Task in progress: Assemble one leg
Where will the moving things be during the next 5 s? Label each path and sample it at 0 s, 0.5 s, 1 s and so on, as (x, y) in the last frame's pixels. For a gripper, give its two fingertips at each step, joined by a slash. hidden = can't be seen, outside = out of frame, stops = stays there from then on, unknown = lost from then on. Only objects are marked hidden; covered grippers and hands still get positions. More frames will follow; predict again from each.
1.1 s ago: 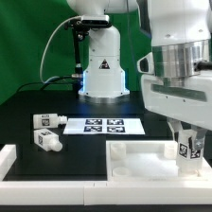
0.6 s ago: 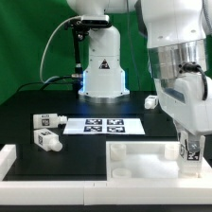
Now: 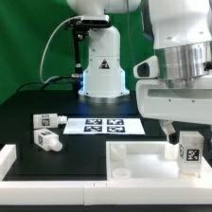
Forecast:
gripper: (178, 144)/(210, 150) (174, 148)/outside (177, 148)/(210, 148) (183, 148)/(200, 149) (190, 147)/(198, 151) (185, 146)/(203, 152) (176, 146)/outside (176, 150)/(210, 148) (181, 149)/(199, 149) (184, 147)/(196, 152) (185, 145)/(200, 154)

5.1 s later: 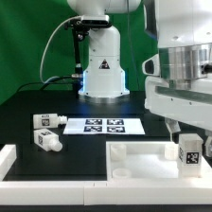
gripper: (182, 143)/(205, 154) (173, 146)/(210, 150) (174, 149)/(210, 148) (181, 148)/(199, 149) (190, 146)/(196, 151) (186, 144)/(200, 153) (175, 146)/(210, 151) (174, 148)/outside (183, 148)/(201, 150) (187, 147)/(198, 153) (195, 148)/(197, 154)

